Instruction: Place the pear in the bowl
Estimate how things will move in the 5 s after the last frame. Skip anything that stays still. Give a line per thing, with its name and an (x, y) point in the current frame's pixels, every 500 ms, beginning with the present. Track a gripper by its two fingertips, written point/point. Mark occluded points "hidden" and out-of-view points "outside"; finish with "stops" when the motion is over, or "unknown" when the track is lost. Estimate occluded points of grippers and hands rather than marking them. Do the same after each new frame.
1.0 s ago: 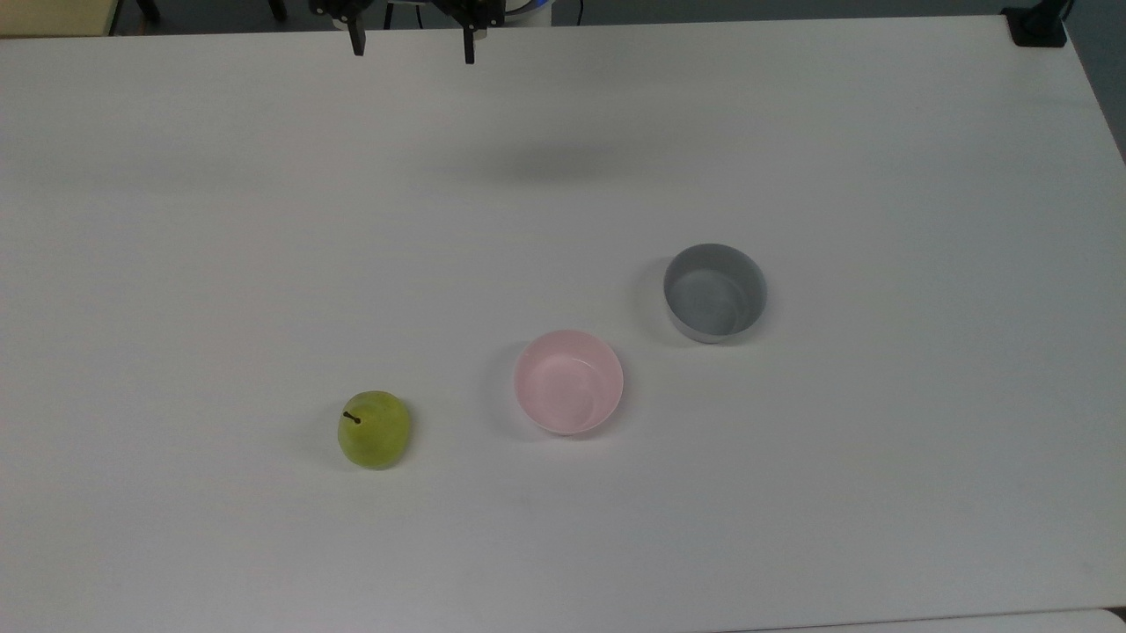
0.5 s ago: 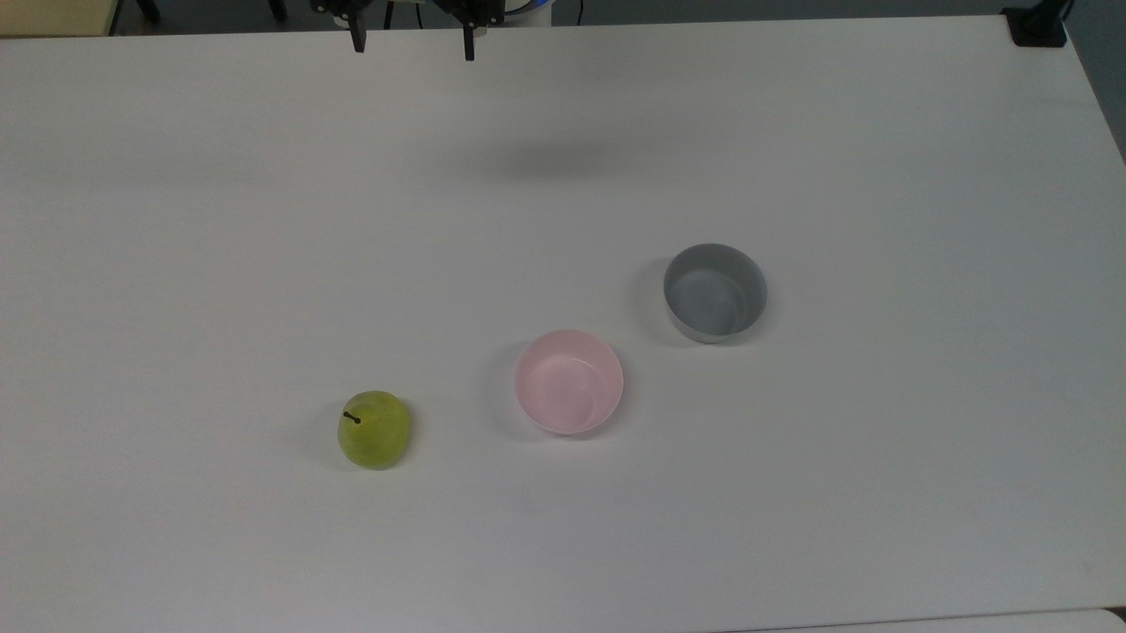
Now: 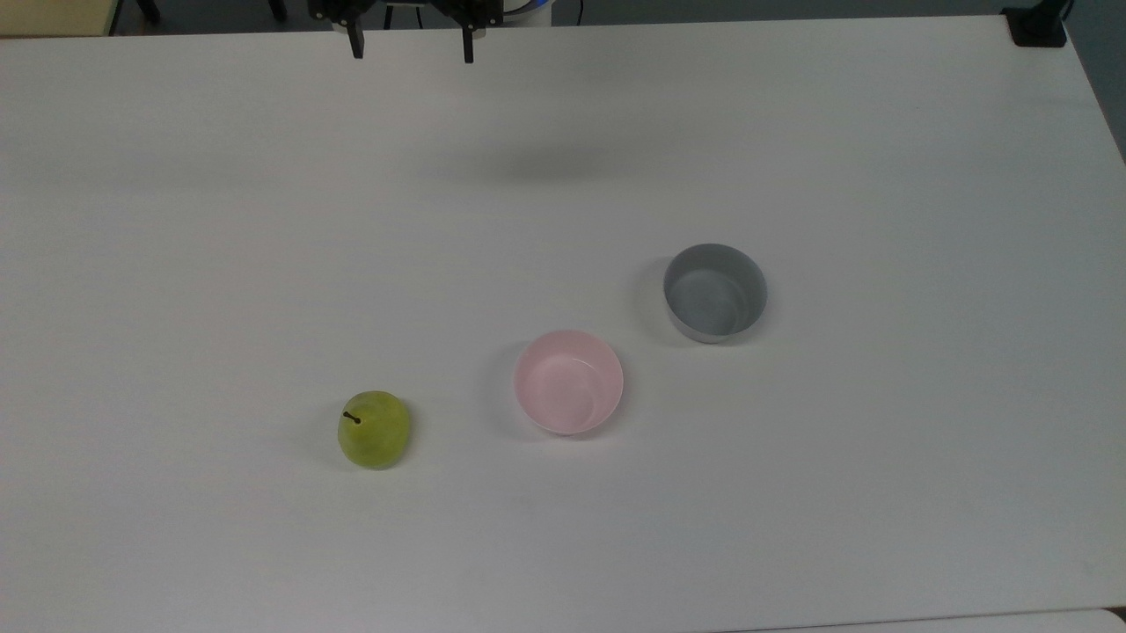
green pear: (375, 431) (375, 431) (375, 431) (375, 431) (371, 431) (368, 434) (358, 405) (389, 335) (506, 315) (567, 327) (569, 362)
black two-finger gripper: (357, 58)/(468, 63) (341, 145)/(450, 150) (324, 275)/(427, 282) (324, 389)/(420, 392) (326, 421)/(407, 425) (328, 434)/(399, 438) (318, 405)/(390, 409) (347, 335)/(424, 342) (465, 316)/(541, 320) (531, 329)/(603, 333) (537, 364)/(604, 369)

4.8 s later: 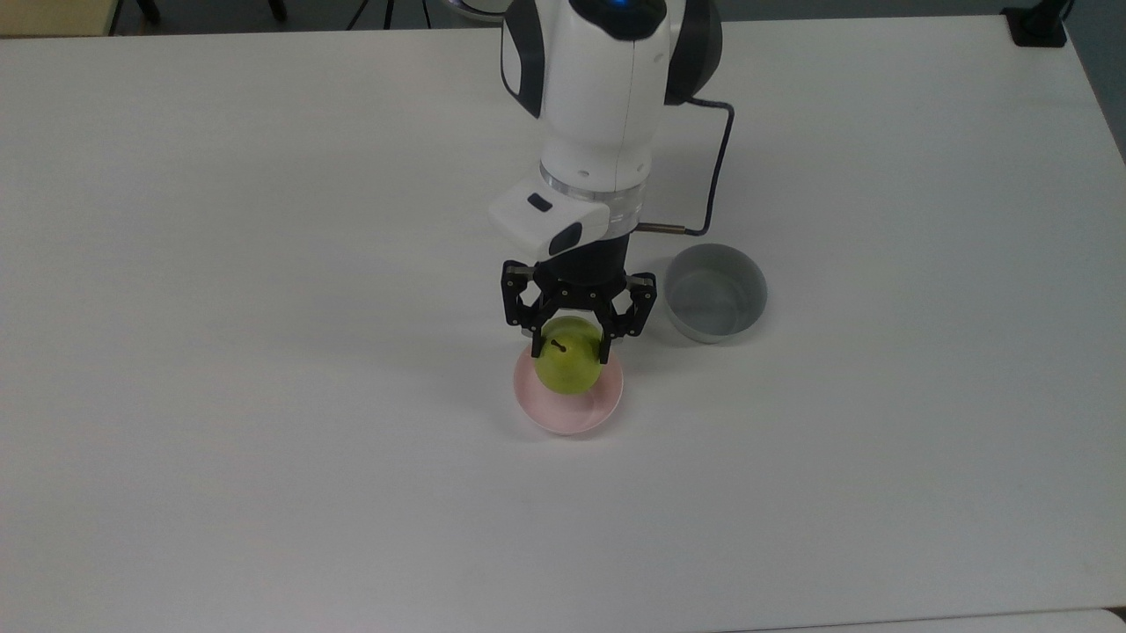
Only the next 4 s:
black two-finger gripper: (535, 357)/(603, 362) (540, 377)/(605, 382) (539, 379)/(605, 384) (536, 379)/(607, 384) (525, 368)/(609, 376) (495, 304)/(592, 321) (445, 191)/(548, 207) (390, 92)/(498, 101) (366, 53)/(477, 60)

